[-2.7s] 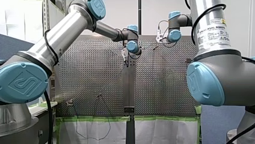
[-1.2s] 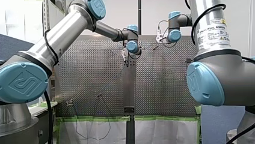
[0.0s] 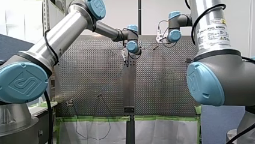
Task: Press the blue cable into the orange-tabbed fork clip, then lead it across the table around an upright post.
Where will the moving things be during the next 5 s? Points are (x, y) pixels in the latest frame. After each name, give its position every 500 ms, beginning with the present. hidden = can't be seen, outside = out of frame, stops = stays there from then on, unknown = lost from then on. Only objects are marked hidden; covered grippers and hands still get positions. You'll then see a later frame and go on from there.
robot's right gripper: (168, 40) (168, 40) (168, 40) (168, 40) (168, 40) (168, 40) (168, 40) (171, 40) (172, 41) stops

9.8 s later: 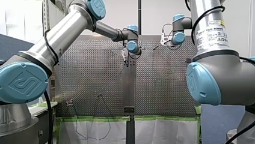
blue cable: (104, 100) (104, 100) (104, 100) (104, 100) (103, 101) (102, 102) (102, 103) (102, 102) (105, 100) (106, 98) (108, 94)
robot's left gripper: (139, 52) (139, 52) (139, 52) (139, 52) (139, 52) (142, 55) (143, 65) (139, 59) (139, 52) (140, 62) (138, 63)
robot's right gripper: (173, 43) (173, 43) (173, 43) (173, 43) (173, 43) (170, 42) (169, 43) (172, 42) (173, 48) (173, 60) (174, 70)

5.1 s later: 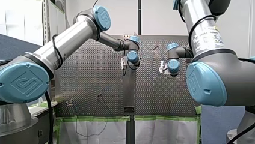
blue cable: (109, 93) (115, 87) (121, 83) (124, 81) (126, 81) (128, 82) (129, 82) (130, 82) (133, 82) (134, 83) (130, 95)
robot's left gripper: (137, 63) (135, 63) (135, 61) (135, 54) (134, 60) (132, 60) stops
robot's right gripper: (174, 73) (178, 93) (182, 108) (183, 106) (185, 113) (191, 120) (192, 118) (193, 116) (202, 124) (205, 131) (199, 130)

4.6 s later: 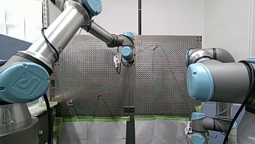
blue cable: (135, 84) (129, 98) (124, 113) (120, 122) (118, 122) (119, 121) stops
robot's left gripper: (131, 60) (132, 61) (132, 61) (132, 62) (132, 62) (133, 58) (135, 42) (139, 40) (141, 37) (140, 38) (139, 40)
robot's right gripper: (205, 132) (198, 129) (193, 125) (185, 115) (177, 106) (182, 98) (183, 95) stops

